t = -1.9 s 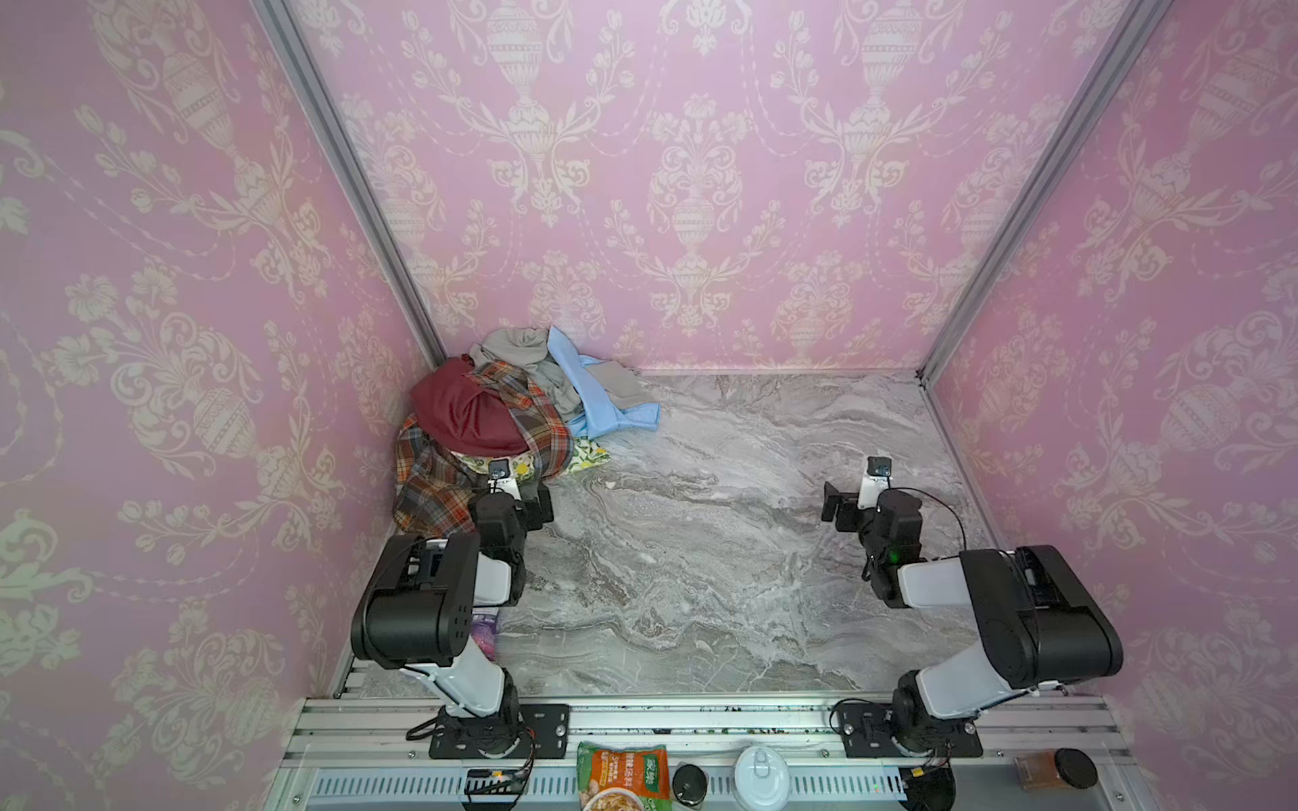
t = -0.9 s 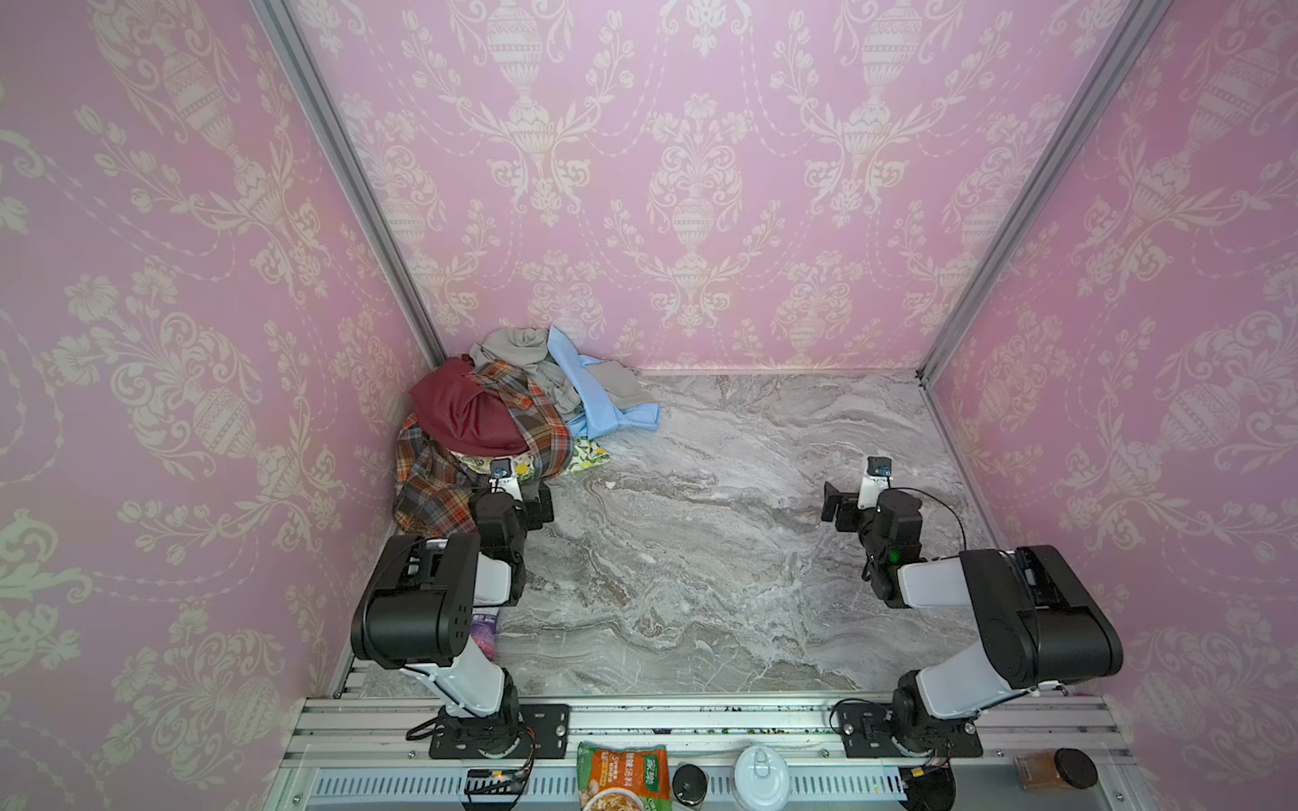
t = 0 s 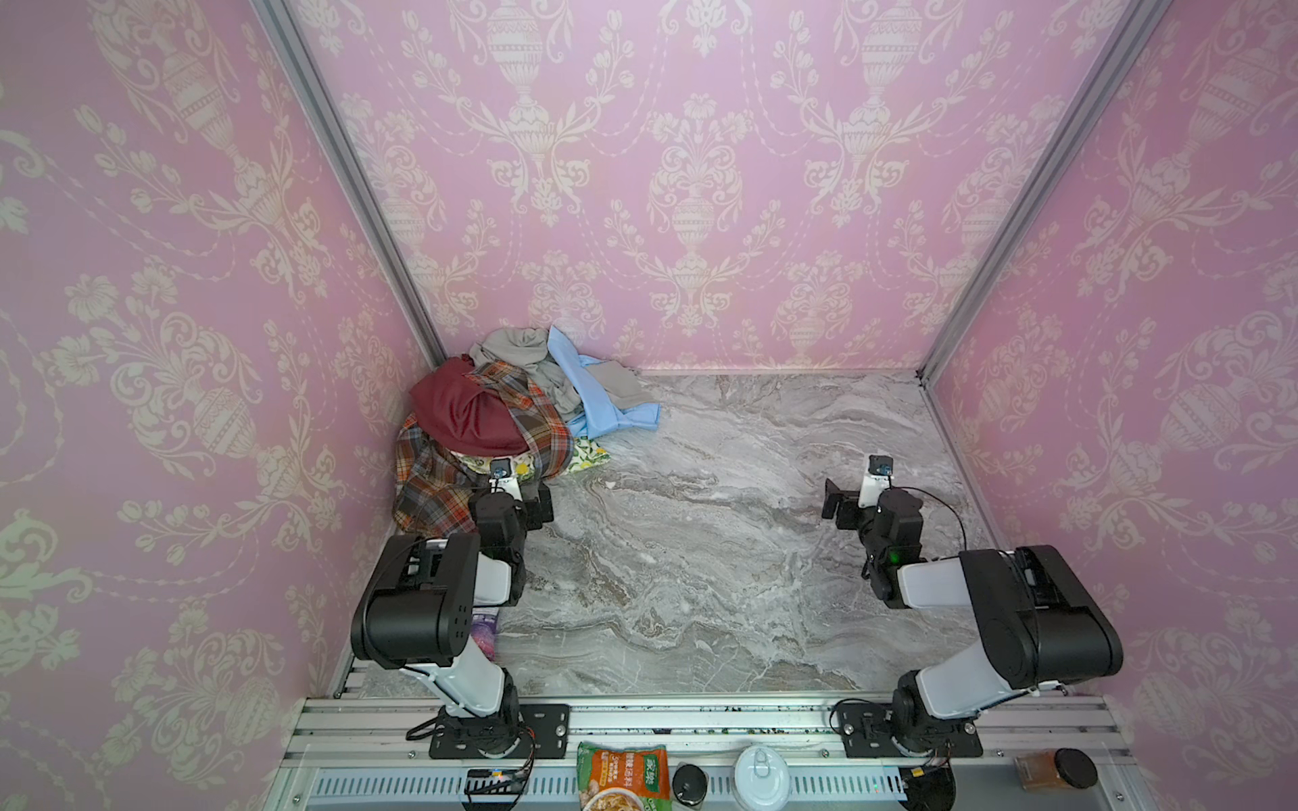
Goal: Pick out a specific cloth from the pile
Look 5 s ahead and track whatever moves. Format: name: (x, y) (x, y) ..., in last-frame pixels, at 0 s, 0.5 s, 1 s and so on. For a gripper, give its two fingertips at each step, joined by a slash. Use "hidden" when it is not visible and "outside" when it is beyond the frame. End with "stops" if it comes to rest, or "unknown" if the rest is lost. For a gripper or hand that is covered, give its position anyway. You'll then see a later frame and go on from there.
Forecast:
robot's left gripper: (492, 489)/(541, 484) (491, 494)/(540, 488) (478, 474)/(531, 465) (468, 432)/(525, 420) (505, 477)/(540, 455) (520, 474)/(541, 447) (511, 459)/(534, 435) (567, 427)/(602, 422) (586, 422)/(621, 428) stops
robot's right gripper: (827, 482)/(877, 483) (823, 486)/(873, 485) (832, 474)/(886, 474) (777, 457)/(829, 446) (715, 479)/(760, 458) (704, 491)/(746, 465) (685, 495)/(725, 467) (688, 482)/(731, 462) (723, 469)/(768, 458) stops

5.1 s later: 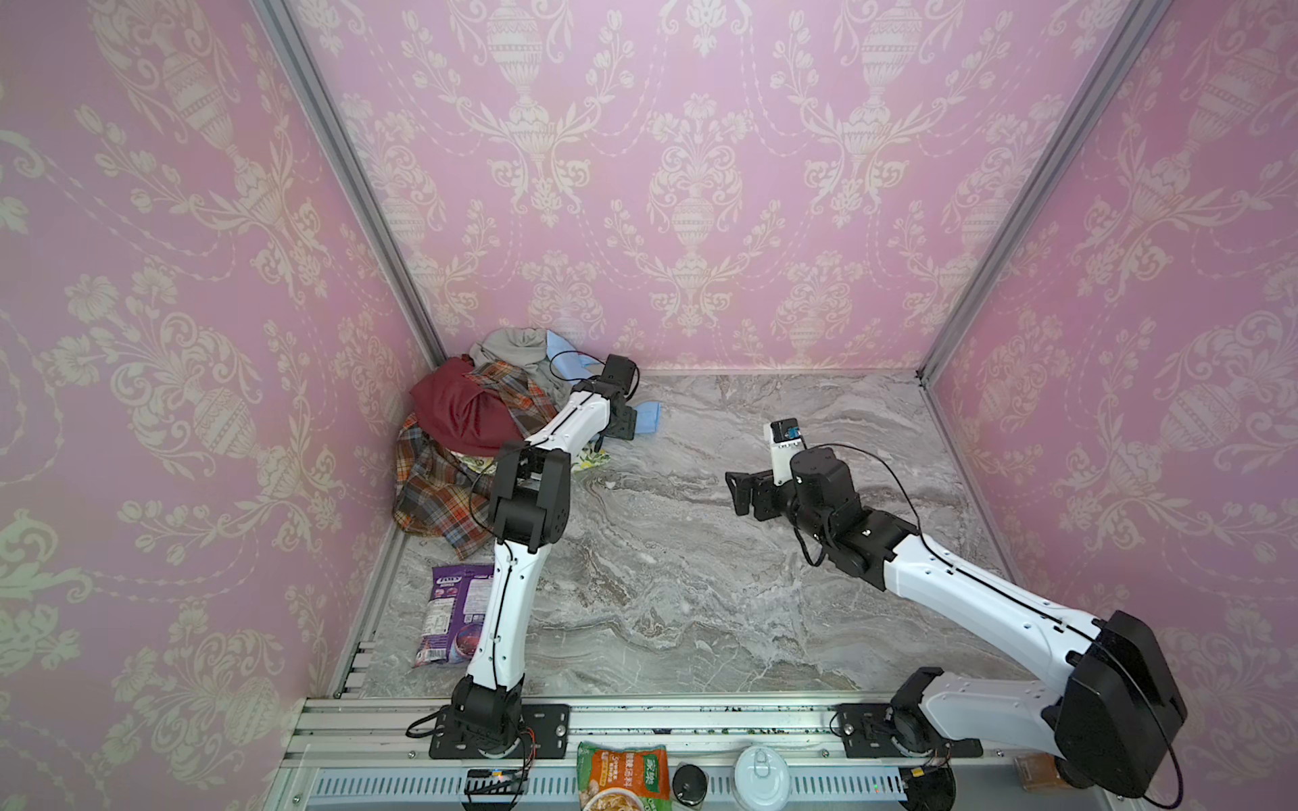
light blue shirt: (596, 395) (595, 394) (592, 389) (575, 361) (561, 339) (555, 322) (550, 309) (561, 300) (569, 308) (564, 334) (571, 353)
robot's left gripper: (584, 423)/(620, 429) (607, 433)/(609, 433) (602, 412)/(605, 412) (572, 331)/(575, 330) (556, 280)/(558, 279) (557, 248)/(559, 246) (552, 203)/(553, 202) (566, 199)/(568, 197) (585, 215)/(587, 213) (549, 257)/(551, 255) (546, 317)/(548, 316)
robot's right gripper: (727, 476)/(774, 465) (727, 476)/(774, 465) (729, 474)/(777, 464) (729, 474)/(777, 464) (720, 461)/(767, 450) (688, 431)/(732, 415) (603, 403)/(643, 384) (556, 408)/(594, 397) (562, 380)/(565, 379) (578, 345)/(580, 345) (587, 301)/(589, 301)

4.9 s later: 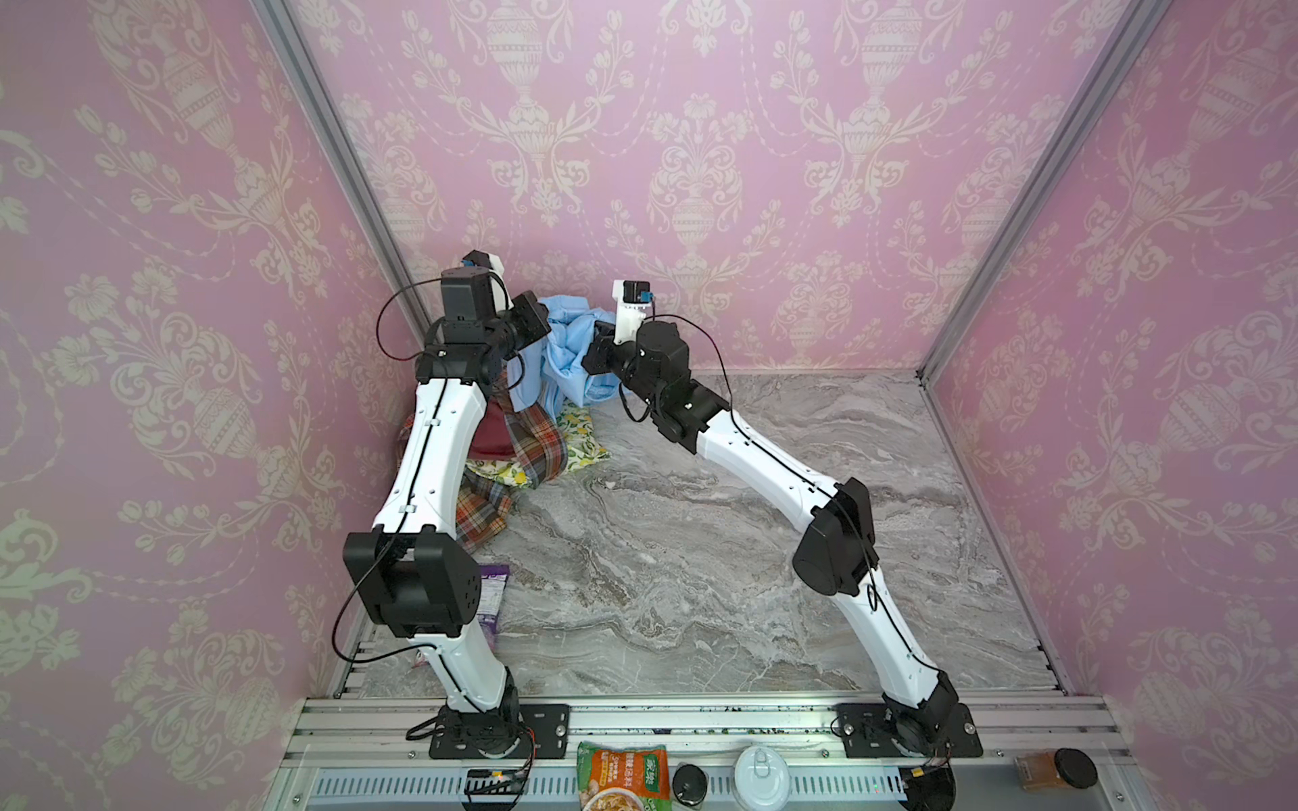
light blue shirt: (566, 353) (590, 353) (663, 344) (737, 335) (825, 329) (892, 338) (919, 343) (888, 415) (866, 495) (864, 489) (870, 452)
robot's left gripper: (542, 310)/(545, 309) (556, 333)/(575, 323) (596, 351)/(628, 347) (649, 369)/(680, 375) (710, 400)/(738, 413) (753, 417)/(781, 433) (757, 413)/(786, 430) (769, 431)/(797, 447) (763, 442)/(792, 458) (766, 476)/(791, 489) (817, 530)/(841, 543)
robot's right gripper: (583, 316)/(585, 316) (616, 259)/(618, 259) (676, 200)/(679, 200) (787, 175)/(790, 175) (885, 171)/(888, 171) (990, 190)/(993, 190) (1001, 185)/(1004, 186) (951, 327)/(953, 328) (915, 425)/(917, 426) (899, 405)/(901, 406) (901, 369)/(903, 370)

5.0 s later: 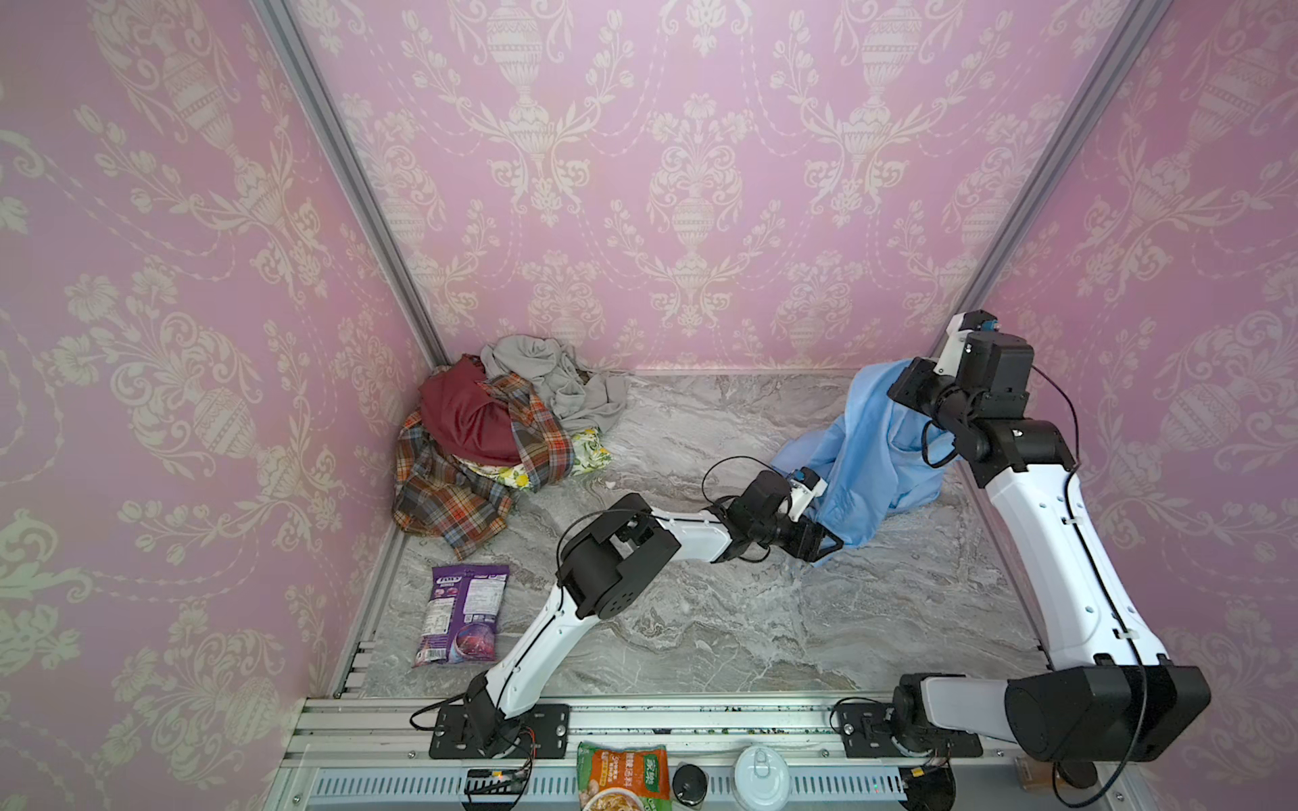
light blue shirt: (870, 452) (867, 462) (851, 475) (844, 486) (846, 489) (846, 476) (847, 470) stops
robot's left gripper: (817, 530)/(841, 543) (823, 513)/(853, 526) (784, 514)/(810, 524) (799, 495)/(823, 505) (790, 499)/(815, 513) (742, 486)/(772, 501) (708, 477)/(743, 493) (632, 460)/(680, 474) (485, 445)/(542, 436) (495, 491)/(544, 485) (502, 494)/(550, 490)
robot's right gripper: (901, 369)/(903, 370) (902, 393)/(904, 394) (883, 440)/(885, 440) (855, 476)/(857, 477) (835, 502)/(837, 503) (834, 472)/(846, 474) (843, 475)/(871, 472) (855, 437)/(907, 438) (853, 456)/(908, 458) (829, 496)/(876, 497) (823, 481)/(870, 481)

